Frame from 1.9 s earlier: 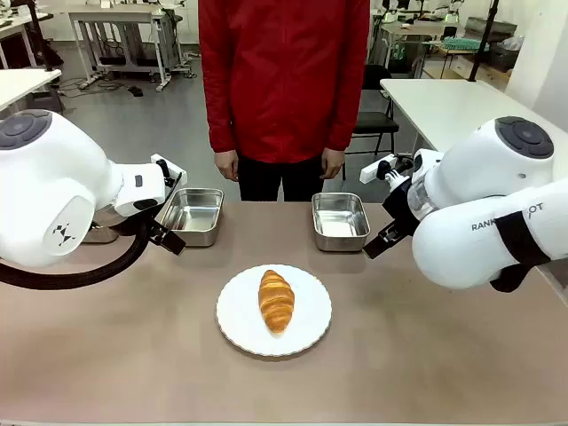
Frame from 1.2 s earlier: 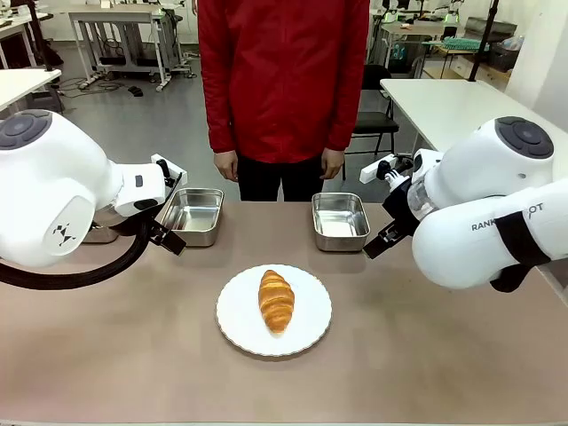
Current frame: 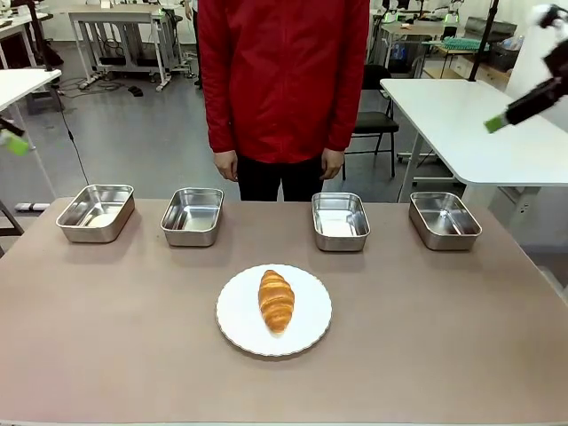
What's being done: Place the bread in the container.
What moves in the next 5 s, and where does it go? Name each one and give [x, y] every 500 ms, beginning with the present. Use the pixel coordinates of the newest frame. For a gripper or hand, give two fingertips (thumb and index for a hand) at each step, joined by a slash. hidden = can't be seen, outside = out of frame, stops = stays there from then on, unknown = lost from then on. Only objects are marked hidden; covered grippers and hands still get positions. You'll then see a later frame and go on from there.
robot's left gripper: [27, 153]/[24, 138] [14, 157]/[16, 140] outside outside outside outside outside outside outside stops
robot's right gripper: [505, 114]/[482, 129] [513, 121]/[493, 137] [557, 111]/[541, 126] outside outside outside outside stops

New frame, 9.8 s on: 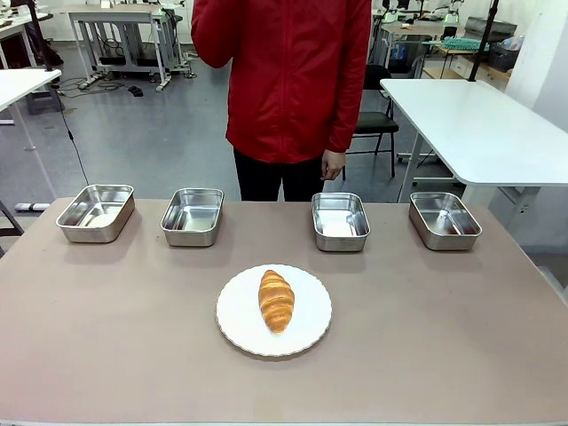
hand on the left: outside outside outside outside [227, 173]/[225, 177] [243, 177]/[243, 182] [237, 177]/[236, 182] [240, 176]/[240, 181] stops
hand on the right: [323, 173]/[321, 179] [323, 173]/[321, 179] [323, 173]/[321, 179] [323, 173]/[322, 179] [325, 173]/[324, 179] [327, 177]/[329, 182] [328, 179]/[332, 185] [324, 174]/[323, 179] [321, 173]/[326, 181] [320, 173]/[326, 182] [322, 171]/[320, 177]

